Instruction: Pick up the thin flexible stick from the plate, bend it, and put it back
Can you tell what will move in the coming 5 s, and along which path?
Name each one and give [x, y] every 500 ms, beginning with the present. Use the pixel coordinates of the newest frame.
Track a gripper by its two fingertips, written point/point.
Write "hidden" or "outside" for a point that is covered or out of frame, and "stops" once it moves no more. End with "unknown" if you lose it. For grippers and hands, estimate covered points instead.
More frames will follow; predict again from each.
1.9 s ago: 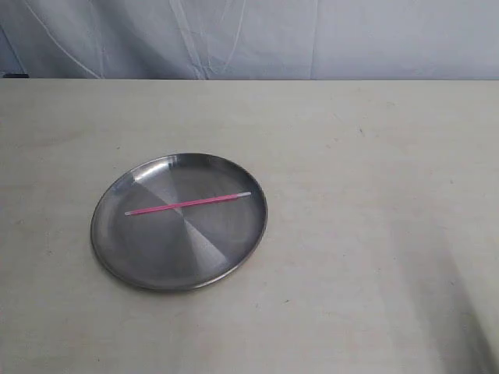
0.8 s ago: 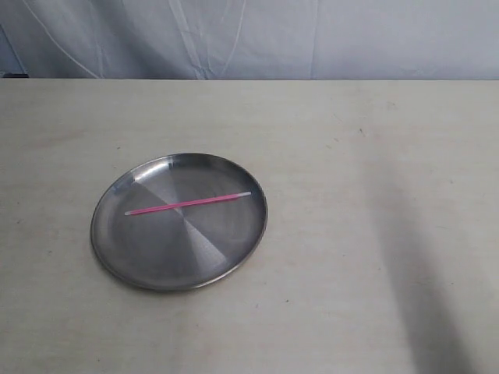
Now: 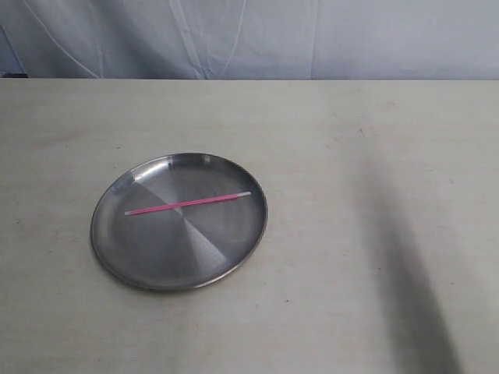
pink glow stick: [188, 203] [188, 203] [188, 203] [188, 203] [188, 203] [188, 203] [188, 201] [202, 159] [238, 122] [256, 121] [265, 124]
robot's left gripper: outside outside [146, 154]/[156, 183] [163, 199]/[171, 226] [152, 199]/[162, 222] [147, 203]/[158, 225] [150, 218]/[151, 220] [164, 183]/[165, 184] [201, 159]/[202, 160] [230, 171]/[231, 172] [238, 169]/[239, 170]
robot's right gripper: outside outside outside outside outside outside outside outside [380, 77]/[405, 104] [315, 73]/[335, 105] [255, 59]/[274, 77]

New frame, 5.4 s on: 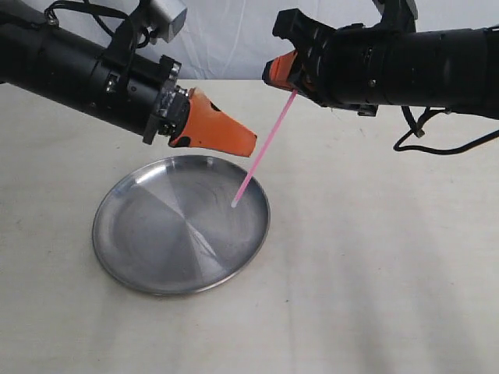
pink glow stick: [275, 129] [271, 127] [267, 123] [278, 113] [288, 111] [295, 109] [295, 104] [287, 95] [283, 92] stops
robot's left gripper: [254, 148]/[254, 148] [237, 164]/[241, 167] [253, 194]/[257, 197] [267, 181]/[268, 181] [285, 167]/[286, 167] [294, 155]/[295, 156] [295, 110]/[296, 110] [285, 85]/[286, 85] [275, 79]/[276, 79] [275, 77]/[277, 77] [278, 76]/[280, 76]
robot's right gripper: [267, 72]/[268, 73] [264, 69]/[265, 70] [258, 68]/[259, 69] [268, 59]/[270, 60] [281, 61]/[282, 62] [286, 66]/[288, 67] [290, 98]/[291, 99] [284, 99]/[285, 99] [277, 98]/[278, 99] [276, 98]/[277, 99] [275, 103]/[276, 104]

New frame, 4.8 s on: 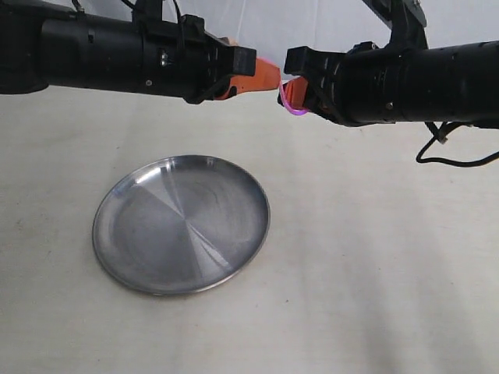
pink glow stick: [282, 91] [283, 92] [277, 94] [275, 95] [273, 95] [271, 95] [271, 92] [268, 84] [262, 89] [281, 84] [292, 86]
robot's left gripper: [277, 75]/[278, 75] [280, 76]/[281, 76] [282, 76]/[283, 76] [282, 76]/[283, 76] [284, 78]/[285, 78] [279, 76]/[280, 76] [277, 79]/[279, 79] [262, 74]/[263, 74] [250, 111]/[252, 111] [271, 113]/[272, 113] [319, 132]/[320, 132]
robot's right gripper: [275, 102]/[277, 102] [275, 106]/[276, 107] [264, 111]/[265, 112] [260, 114]/[262, 114] [258, 115]/[260, 116] [254, 116]/[256, 116] [257, 110]/[258, 110] [264, 85]/[266, 85] [260, 69]/[262, 70] [264, 24]/[265, 25] outside

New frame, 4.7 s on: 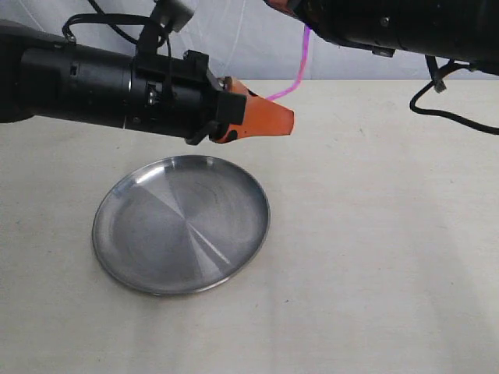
pink glow stick: [289, 82] [294, 89] [299, 96] [299, 97] [299, 98] [294, 108] [293, 122] [287, 156] [224, 166] [184, 203] [178, 213]
robot's left gripper: [294, 120]/[295, 120] [320, 132]/[321, 133] [324, 126]/[326, 127] [326, 124]/[327, 124] [325, 124]/[327, 125] [318, 140]/[319, 140] [274, 159]/[299, 168] [185, 164]/[191, 166] [89, 104]/[90, 104] outside outside
robot's right gripper: outside [252, 8]/[254, 9] [243, 35]/[245, 36] [241, 39]/[243, 40] [241, 39]/[243, 40] [235, 41]/[237, 42] [230, 51]/[232, 52] [245, 99]/[246, 100] [177, 115]/[178, 115] [140, 130]/[166, 138] [202, 95]/[208, 96]

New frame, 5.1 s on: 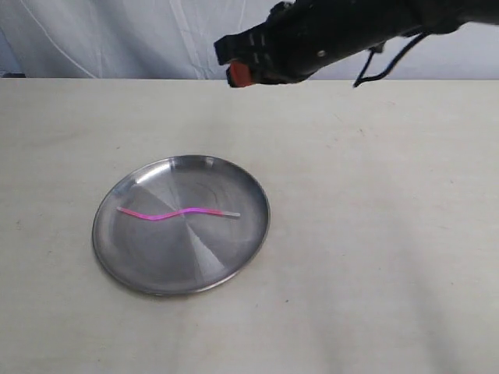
robot's right gripper: [230, 78]/[231, 78] [361, 52]/[361, 52] outside outside outside outside stops

